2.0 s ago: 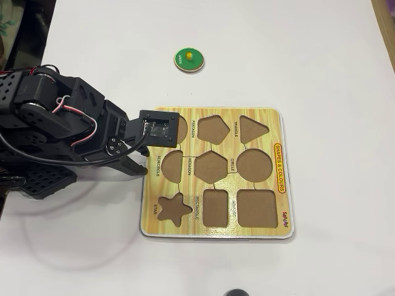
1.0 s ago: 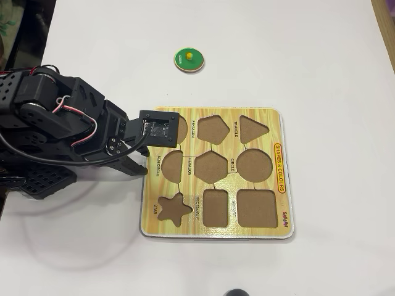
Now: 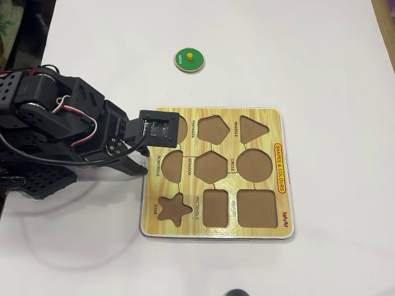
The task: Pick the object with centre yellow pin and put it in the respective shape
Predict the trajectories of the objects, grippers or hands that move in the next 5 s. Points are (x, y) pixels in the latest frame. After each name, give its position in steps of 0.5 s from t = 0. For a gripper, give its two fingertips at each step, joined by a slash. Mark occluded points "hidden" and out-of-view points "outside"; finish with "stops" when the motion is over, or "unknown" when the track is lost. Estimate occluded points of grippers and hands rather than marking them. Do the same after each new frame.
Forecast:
black robot gripper: (147, 172)/(148, 154) (147, 172)/(148, 154) (151, 166)/(152, 148) (168, 121)/(163, 107) (174, 80)/(163, 68) (182, 51)/(170, 40) (190, 50)/(178, 40) (192, 62)/(181, 54) stops

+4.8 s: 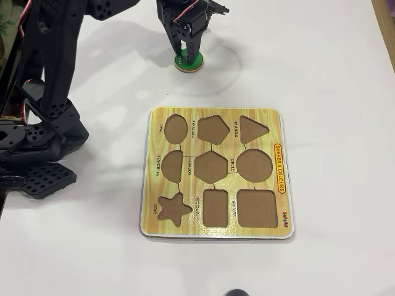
black robot gripper: (190, 64)/(179, 55) (191, 65)/(180, 56) (186, 62)/(184, 59) (193, 66)/(183, 58) (199, 67)/(184, 56) (201, 64)/(187, 53) (196, 58)/(189, 52) (198, 59)/(189, 52) (201, 63)/(187, 52) (201, 64)/(186, 52) (190, 64)/(182, 58)

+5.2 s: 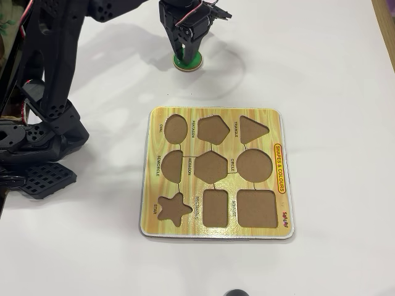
green circle piece with yellow pin: (188, 59) (188, 59) (188, 59) (188, 59) (188, 59) (188, 59) (188, 59) (185, 60) (178, 62) (218, 81) (232, 117)
black robot gripper: (186, 65)/(180, 60) (189, 67)/(180, 59) (192, 66)/(181, 57) (197, 63)/(185, 52) (197, 63)/(185, 52) (197, 63)/(185, 52) (195, 62)/(185, 53) (189, 61)/(182, 54) (182, 62)/(175, 55) (221, 82)/(216, 74) (235, 120)/(233, 110)

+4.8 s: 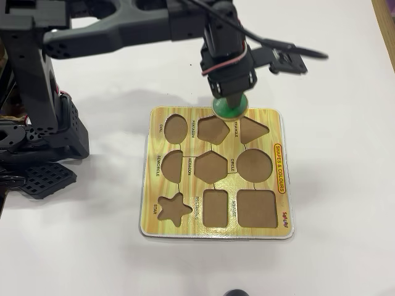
green circle piece with yellow pin: (230, 105) (235, 133) (236, 150) (247, 149) (254, 146) (250, 152) (252, 160) (259, 165) (257, 168) (255, 168) (254, 165)
black robot gripper: (234, 108)/(231, 99) (237, 138)/(235, 127) (236, 156)/(236, 145) (247, 154)/(247, 143) (255, 152)/(254, 141) (251, 158)/(251, 148) (255, 166)/(254, 156) (262, 171)/(261, 161) (260, 176)/(259, 166) (258, 176)/(257, 166) (257, 173)/(256, 161)

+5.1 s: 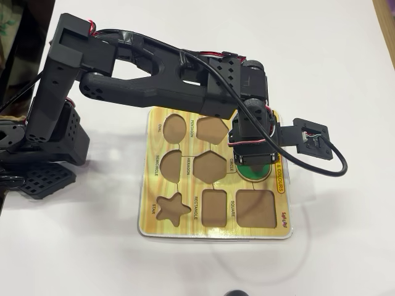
black robot gripper: (257, 172)/(256, 160) (257, 173)/(256, 158) (256, 171)/(254, 153) (241, 157)/(239, 138) (207, 145)/(204, 127) (186, 141)/(185, 123) (169, 142)/(169, 123) (165, 147)/(165, 129) (159, 160)/(160, 143) (151, 165)/(153, 148) (147, 168)/(149, 150)

